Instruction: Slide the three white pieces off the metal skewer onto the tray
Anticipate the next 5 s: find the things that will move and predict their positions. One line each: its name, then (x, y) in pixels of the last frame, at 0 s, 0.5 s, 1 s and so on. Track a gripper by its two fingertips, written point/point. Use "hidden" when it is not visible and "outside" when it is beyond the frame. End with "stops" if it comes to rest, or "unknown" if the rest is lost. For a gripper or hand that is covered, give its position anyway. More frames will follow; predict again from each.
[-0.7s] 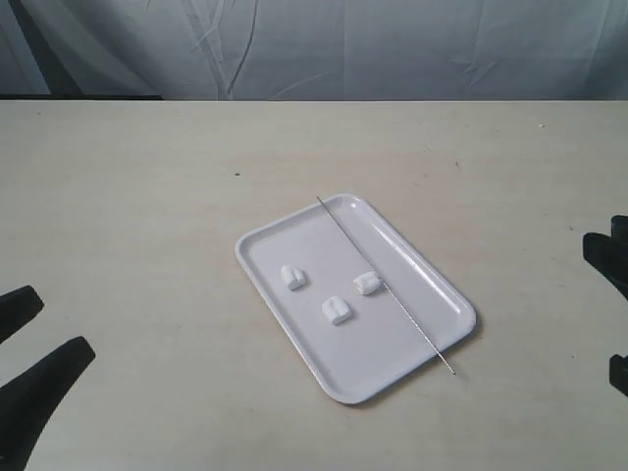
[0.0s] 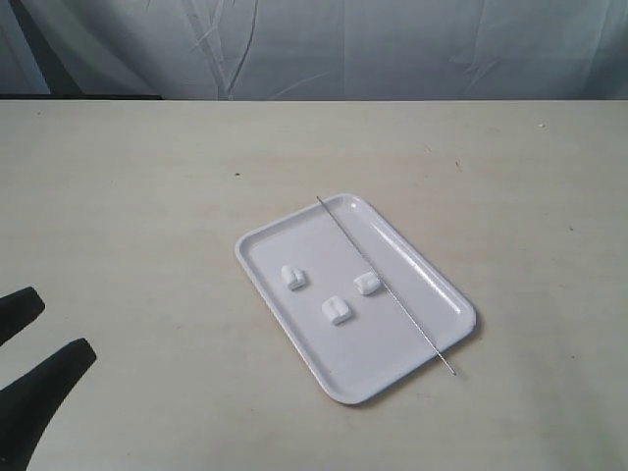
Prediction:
robot's left gripper: (38, 296)/(88, 346) (38, 297)/(88, 346) (38, 297)/(88, 346) (38, 297)/(88, 346) outside/(54, 311) outside outside outside outside stops

